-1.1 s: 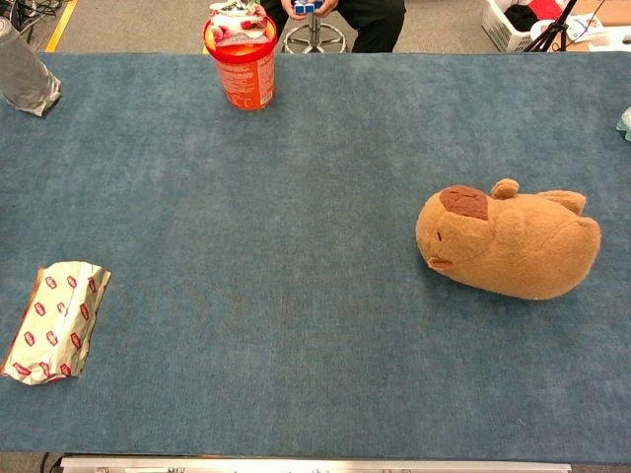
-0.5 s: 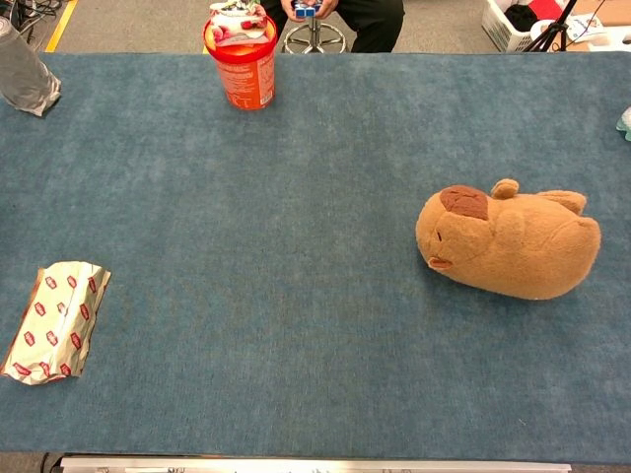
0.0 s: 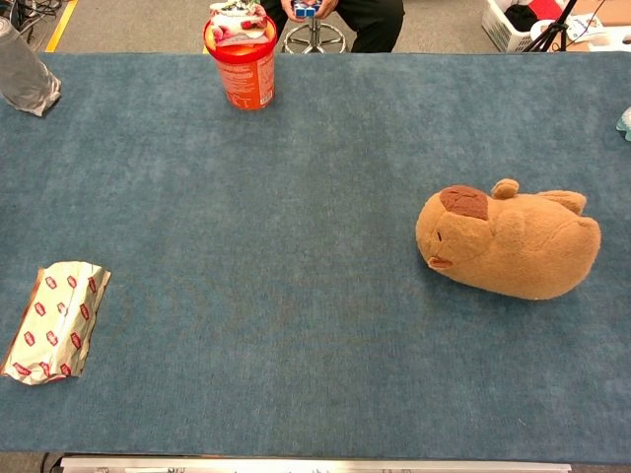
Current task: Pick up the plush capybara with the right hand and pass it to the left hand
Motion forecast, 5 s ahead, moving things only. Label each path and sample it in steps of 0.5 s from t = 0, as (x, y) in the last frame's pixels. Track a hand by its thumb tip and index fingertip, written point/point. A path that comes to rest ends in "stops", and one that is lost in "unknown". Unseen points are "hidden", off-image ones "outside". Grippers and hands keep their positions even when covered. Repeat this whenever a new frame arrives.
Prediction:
brown plush capybara: (508, 241) (508, 241) (508, 241) (508, 241) (501, 243) (499, 215) (481, 177) (445, 152) (401, 136) (361, 134) (341, 135)
left robot hand: outside outside outside outside outside outside outside (91, 172)/(94, 73) (166, 166)/(170, 59) (222, 164)/(229, 59) (255, 161)/(262, 56)
right robot hand: outside (616, 272)/(593, 152) (594, 282)/(565, 169) (568, 293)/(534, 186) (545, 285)/(515, 195) (547, 263)/(527, 171) (537, 226)/(512, 129) (506, 203)/(478, 100) (469, 188)/(437, 80) (436, 183)/(396, 73) (415, 184)/(377, 75)

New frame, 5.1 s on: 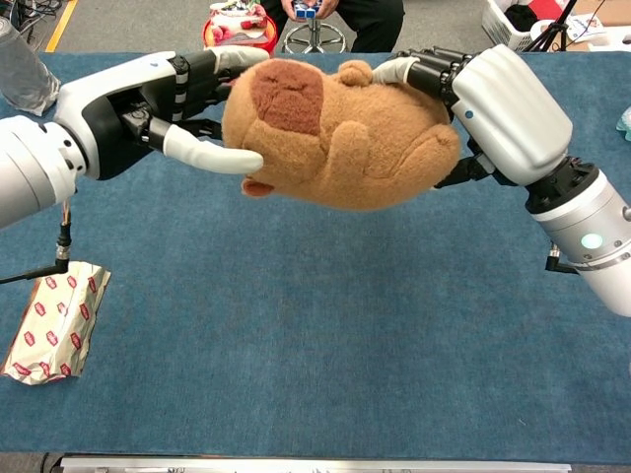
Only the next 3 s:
brown plush capybara: (338, 135) (339, 140) (335, 147) (321, 143) (305, 131) (292, 127) (280, 125)
left robot hand: (260, 161)/(267, 55) (284, 170)/(289, 65) (297, 179)/(301, 76) (287, 156)/(280, 67) (265, 113)/(244, 44) (248, 98)/(227, 37) (232, 84)/(213, 33)
right robot hand: (411, 184)/(374, 76) (404, 186)/(366, 81) (395, 188)/(357, 86) (385, 190)/(348, 88) (374, 192)/(342, 86) (373, 191)/(341, 71) (374, 190)/(339, 52)

